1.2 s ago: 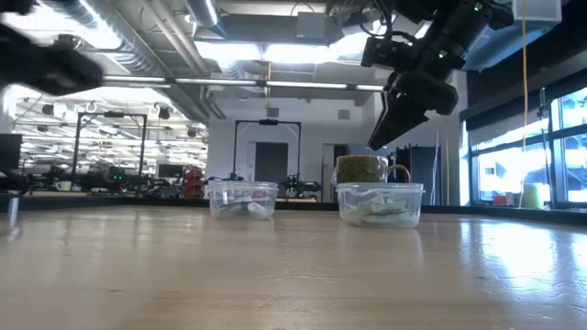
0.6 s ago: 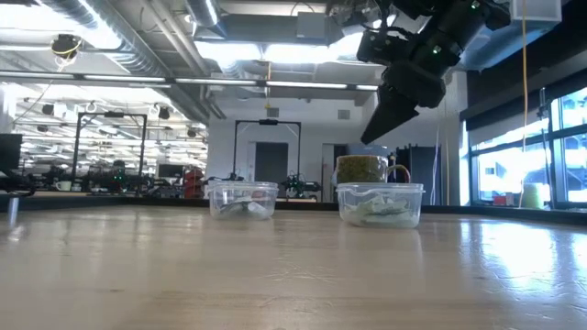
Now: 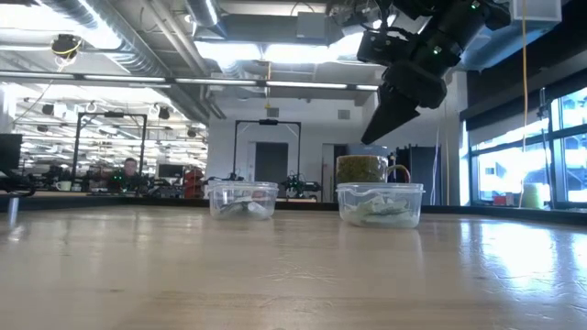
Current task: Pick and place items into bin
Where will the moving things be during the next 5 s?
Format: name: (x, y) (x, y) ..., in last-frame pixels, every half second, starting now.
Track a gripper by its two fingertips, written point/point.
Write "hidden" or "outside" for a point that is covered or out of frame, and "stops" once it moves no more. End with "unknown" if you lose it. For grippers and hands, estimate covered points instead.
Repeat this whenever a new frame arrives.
small greenish packet: hidden hidden hidden (234, 179) (234, 204) stops
robot's left gripper: outside outside (220, 133)/(220, 133) (242, 181)/(243, 183) (234, 157)/(236, 158) (230, 78)/(230, 73) (190, 76)/(187, 70) (169, 64)/(165, 59) (162, 72)/(160, 68) (162, 81)/(160, 76) (164, 88)/(163, 83)
robot's right gripper: (364, 141)/(364, 139) (365, 142)/(365, 140) (383, 153)/(381, 150) (391, 157)/(388, 154) (399, 157)/(397, 154) (427, 110)/(423, 112) (449, 106)/(445, 110) (460, 99)/(455, 105) (473, 83)/(464, 90) (469, 89)/(461, 95) (469, 88)/(461, 95)

